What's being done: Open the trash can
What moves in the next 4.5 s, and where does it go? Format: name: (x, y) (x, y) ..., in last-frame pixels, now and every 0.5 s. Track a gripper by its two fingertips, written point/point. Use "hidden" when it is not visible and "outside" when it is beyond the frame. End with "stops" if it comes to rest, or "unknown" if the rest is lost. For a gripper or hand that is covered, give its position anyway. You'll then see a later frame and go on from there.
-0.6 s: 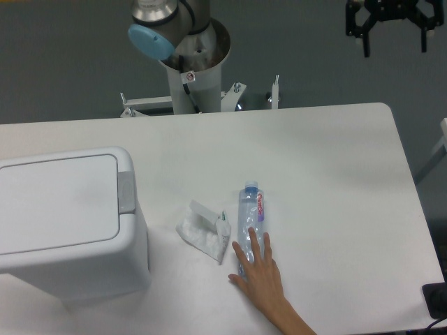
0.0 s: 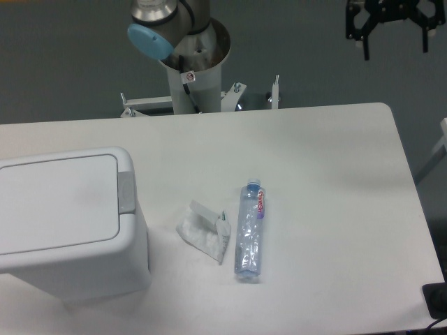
white trash can lid: (56, 203) (56, 203) (56, 203) (56, 203) (56, 203) (56, 203) (55, 202) (36, 202) (2, 208) (2, 208)
gripper: (428, 46)/(373, 55) (395, 90)/(341, 97) (314, 163)/(266, 170) (215, 173)/(164, 169) (187, 186)/(137, 181) (187, 191)/(138, 186) (186, 193)/(137, 188) (186, 196)/(137, 191) (202, 191)/(149, 186) (321, 163)/(271, 171)

